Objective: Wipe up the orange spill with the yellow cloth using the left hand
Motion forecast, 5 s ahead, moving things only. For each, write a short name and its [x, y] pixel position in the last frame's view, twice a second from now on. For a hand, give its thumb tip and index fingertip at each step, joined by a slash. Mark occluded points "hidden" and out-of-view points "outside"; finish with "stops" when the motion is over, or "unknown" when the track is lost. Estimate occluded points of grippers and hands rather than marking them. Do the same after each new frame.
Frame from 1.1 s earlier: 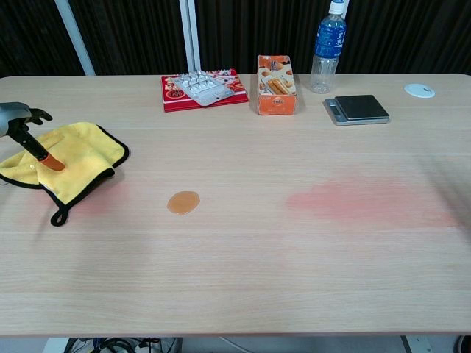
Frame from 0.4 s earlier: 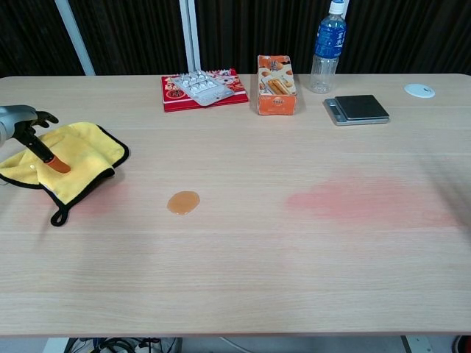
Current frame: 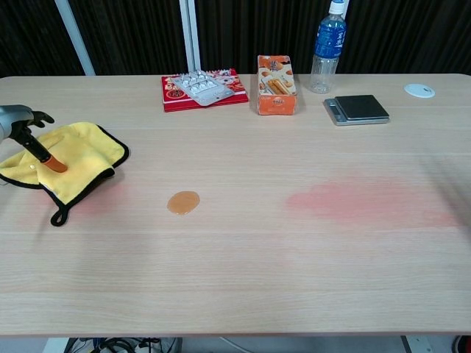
yellow cloth with black trim: [68, 162] [68, 162] [65, 156] [112, 131] [162, 162] [175, 189] [164, 188] [142, 175] [171, 186] [210, 206] [192, 190]
left robot hand: [66, 170]/[54, 122] [74, 176]/[67, 130] [67, 156]/[64, 132] [111, 131]/[118, 104] [161, 167]/[175, 138] [174, 200]/[189, 170] [159, 201]/[173, 172] [134, 178]/[146, 150] [172, 195]/[185, 166] [211, 219]/[226, 188] [191, 200]/[204, 170]

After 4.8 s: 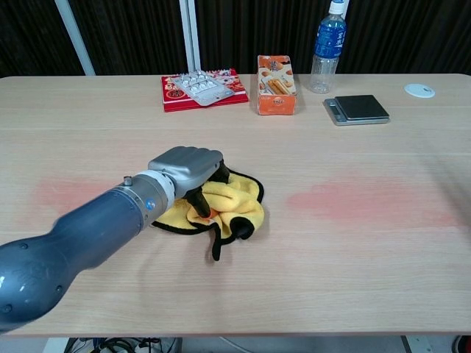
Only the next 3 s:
yellow cloth with black trim: [212, 203] [163, 170] [117, 150] [140, 179] [159, 172] [132, 91] [109, 115]
left robot hand: [213, 215]/[227, 185] [158, 176]/[169, 148] [117, 153]/[127, 126] [145, 189]/[157, 160] [164, 176]/[176, 147] [135, 91]/[138, 61] [113, 104]/[110, 45]

